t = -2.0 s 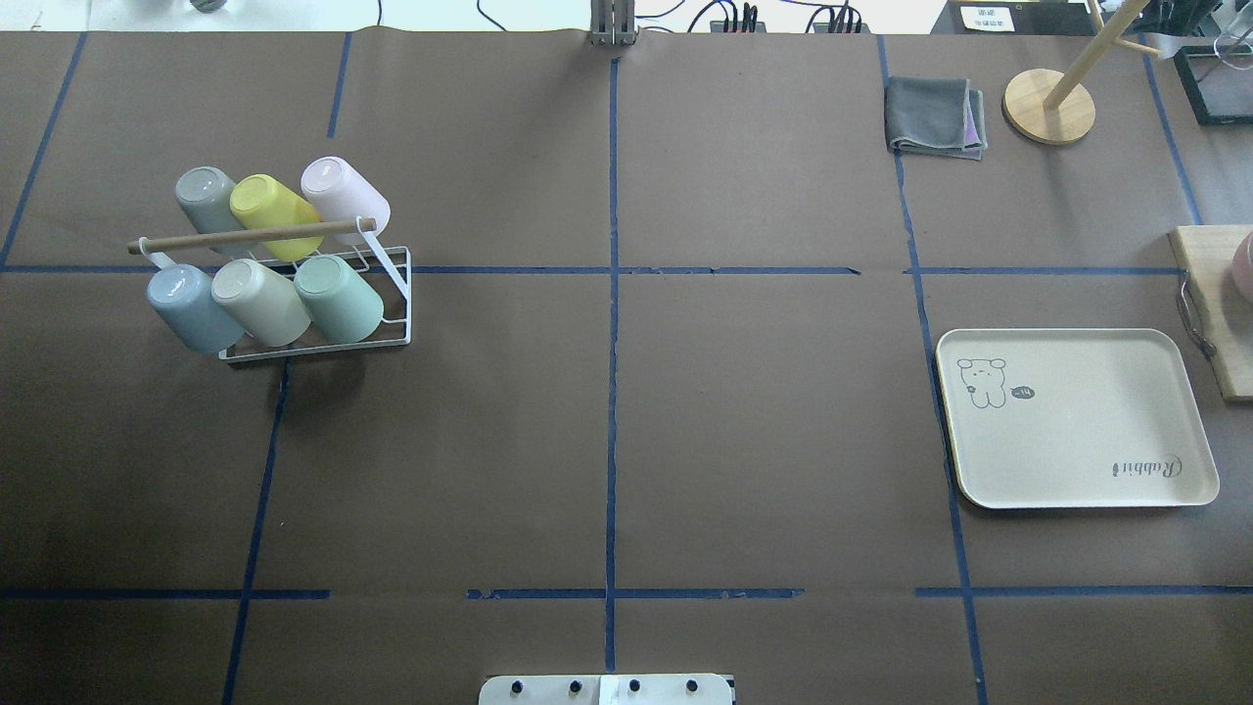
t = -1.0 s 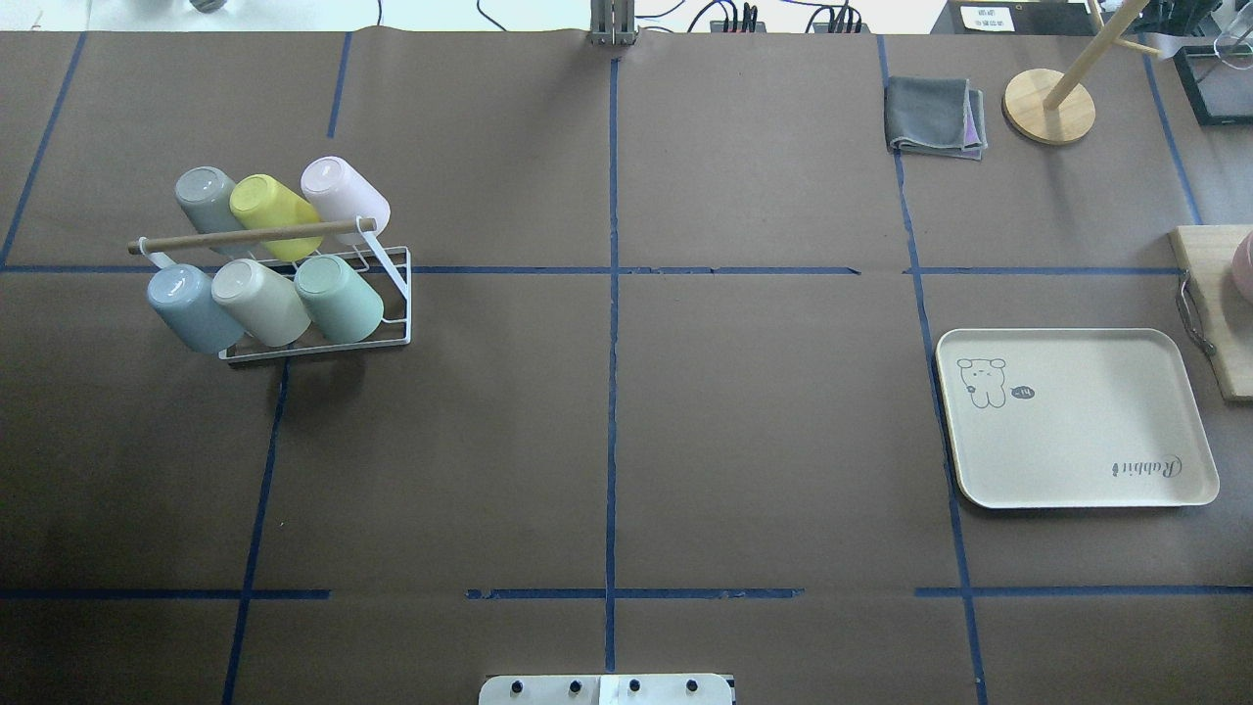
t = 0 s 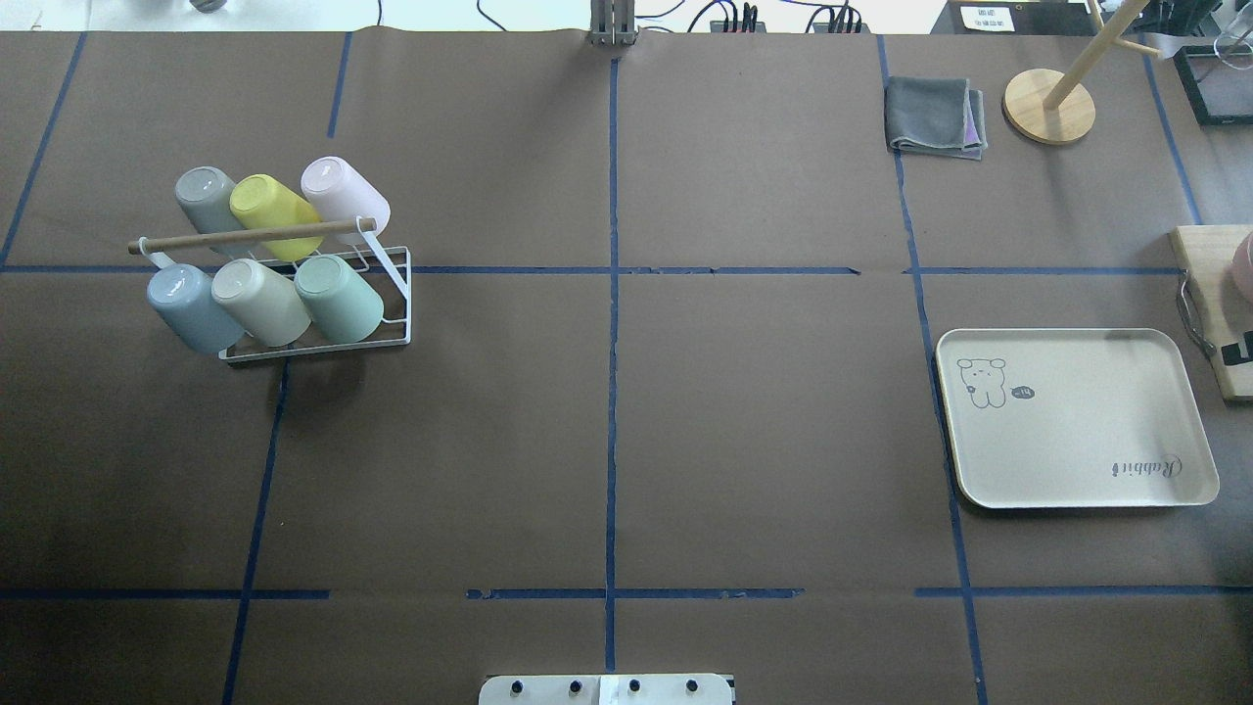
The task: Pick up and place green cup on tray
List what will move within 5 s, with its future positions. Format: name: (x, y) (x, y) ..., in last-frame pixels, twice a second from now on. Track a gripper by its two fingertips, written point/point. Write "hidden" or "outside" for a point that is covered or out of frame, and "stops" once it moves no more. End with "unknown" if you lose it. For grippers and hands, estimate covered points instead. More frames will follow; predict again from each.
cream rabbit tray: (1075, 417) (1075, 417) (1075, 417) (1075, 417) (1075, 417) (1073, 419) (1068, 424) (1062, 425) (1024, 402) (914, 370) (754, 352)
robot's right gripper: (1216, 343)/outside (1171, 382)/(1222, 382) (1164, 407)/(1204, 405) (1162, 416)/(1196, 414) (1164, 418)/(1189, 416) (1157, 424)/(1180, 421) (1167, 418)/(1173, 417) (1170, 413)/(1172, 413) (1147, 395)/(1150, 395) (1058, 367)/(1060, 367) (894, 335)/(897, 335)

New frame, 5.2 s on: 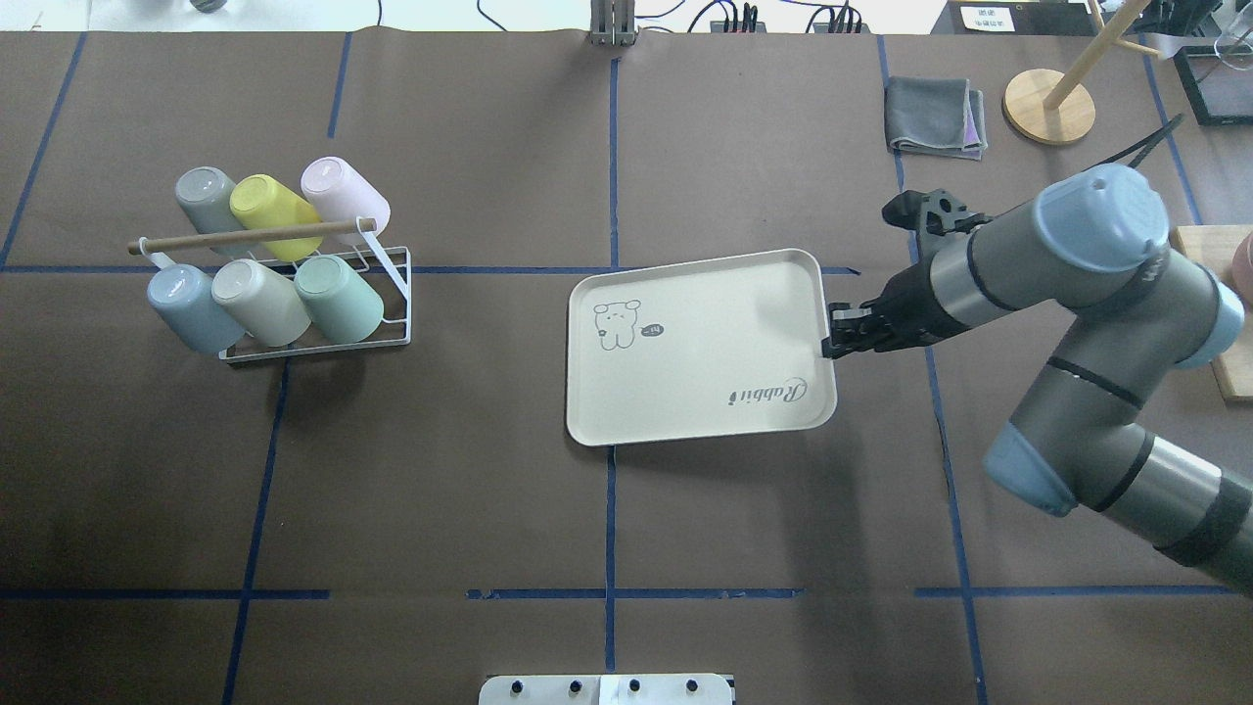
cream rabbit tray: (699, 347) (650, 385) (630, 404) stops
robot's left gripper: outside outside outside outside outside outside outside outside outside (115, 113)/(162, 185) (237, 128)/(280, 209)
robot's right gripper: (841, 338)/(844, 338) (758, 389)/(761, 390) (749, 405)/(755, 406) (767, 368)/(829, 370) (940, 285)/(1014, 266) (1201, 259)/outside outside outside stops

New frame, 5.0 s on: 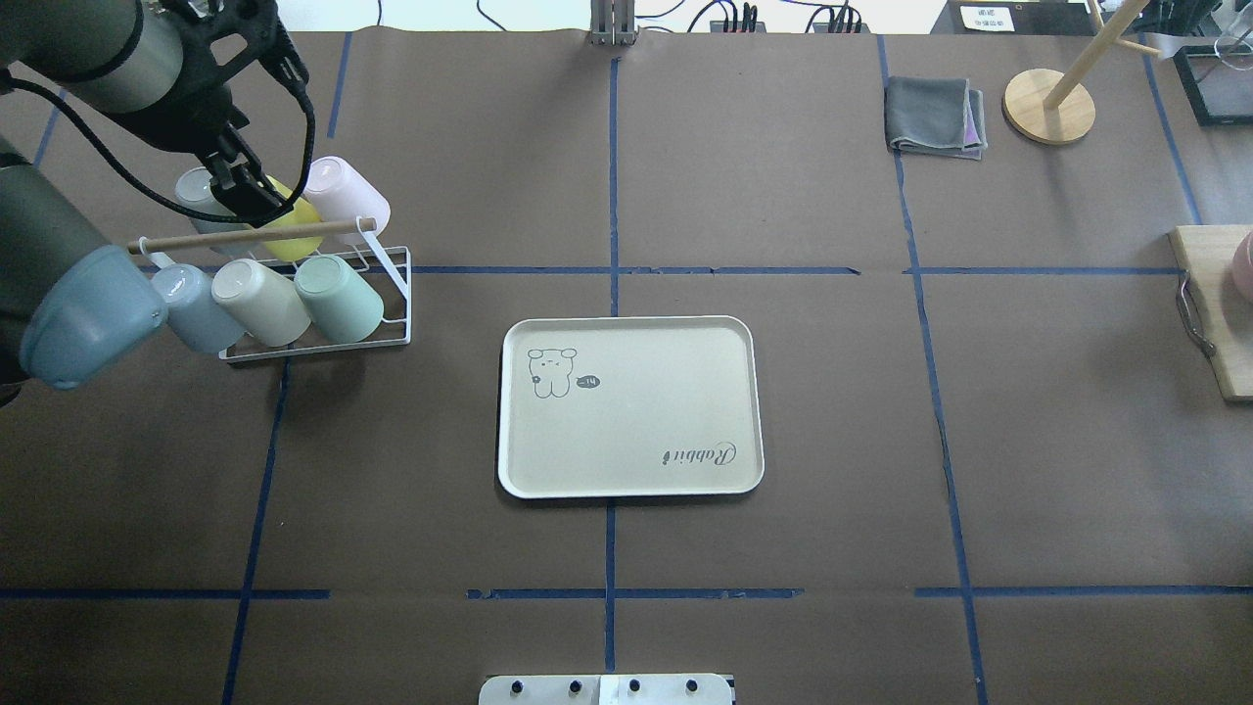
robot's left gripper: (240, 127)/(283, 208) (277, 121)/(295, 216) (277, 139)/(243, 229) (297, 174)/(248, 256) (293, 218)/(228, 289) (319, 238)/(251, 301) (334, 247)/(269, 307) (348, 252)/(287, 309) (342, 261)/(283, 316) (348, 269)/(293, 324) (349, 272)/(296, 327)

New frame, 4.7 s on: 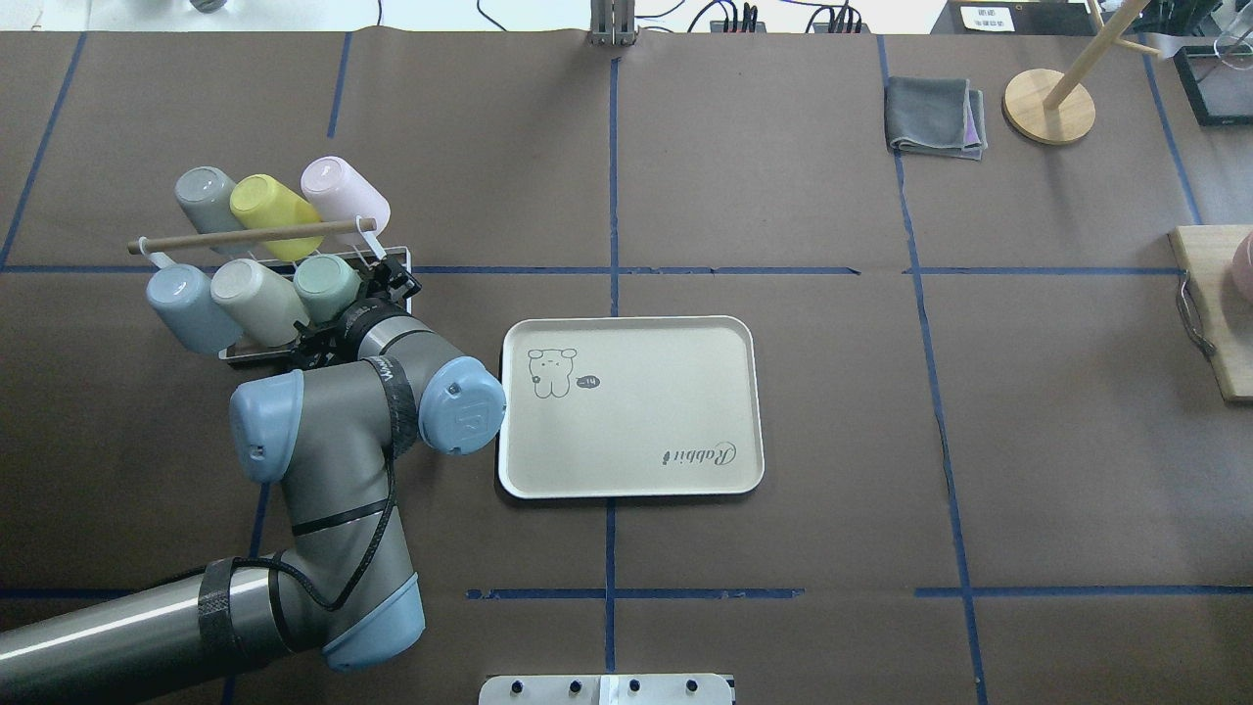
green cup: (339, 298) (335, 298) (335, 294) (323, 276) (296, 246) (265, 228) (248, 223) (294, 243) hidden (549, 265) (565, 302)
robot's left gripper: (349, 270)/(295, 325) (347, 272)/(298, 325) (343, 270)/(304, 314) (338, 256)/(298, 301) (314, 229)/(268, 275) (286, 202)/(238, 250) (281, 203)/(256, 269) (349, 213)/(368, 285) (449, 217)/(496, 270) (525, 238)/(577, 273) (549, 281)/(590, 319)

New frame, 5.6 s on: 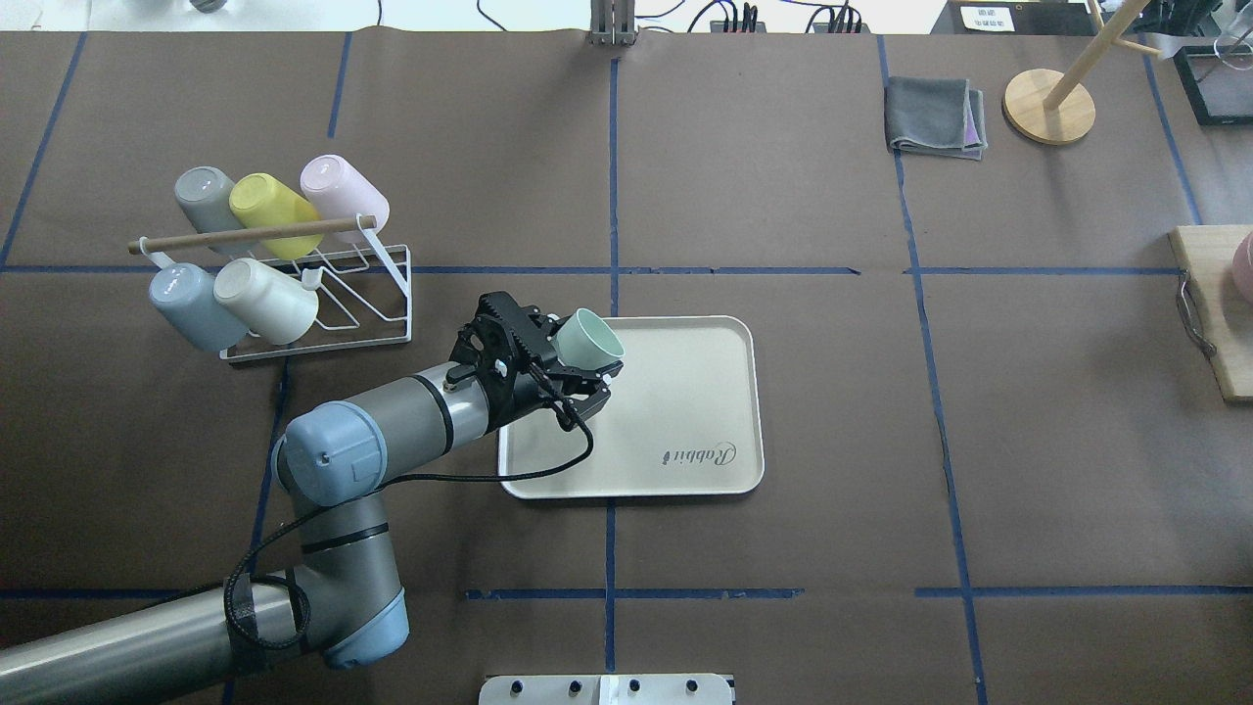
green cup: (583, 345) (591, 353) (599, 360) (602, 361) (604, 359) (608, 361) (611, 365) (597, 380) stops
robot's left gripper: (577, 326)/(614, 367) (585, 333)/(623, 379) (592, 335)/(631, 382) (591, 335)/(630, 382) (589, 334)/(629, 383) (589, 335)/(629, 384) (592, 338)/(632, 387) (594, 331)/(639, 387) (590, 295)/(637, 356) (477, 236)/(526, 296) (240, 169)/(297, 228)

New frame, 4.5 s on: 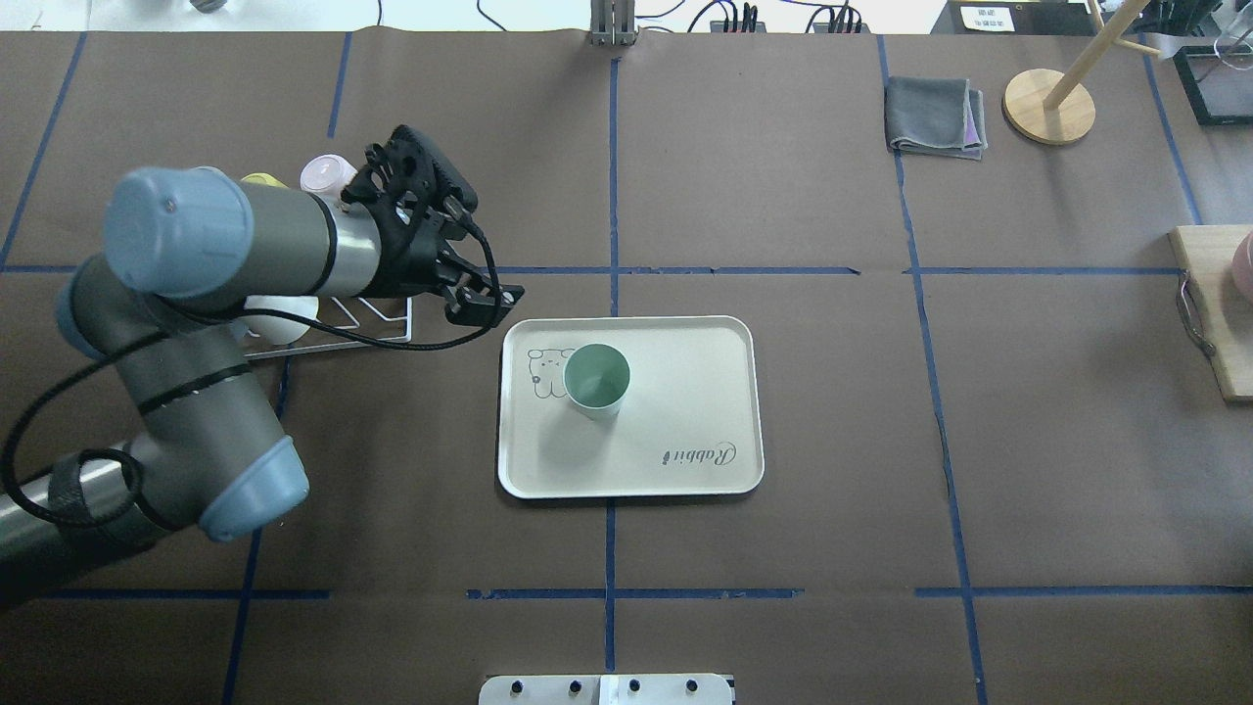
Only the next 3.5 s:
robot's left gripper: (489, 241)/(538, 301) (261, 173)/(317, 232) outside outside outside outside outside outside

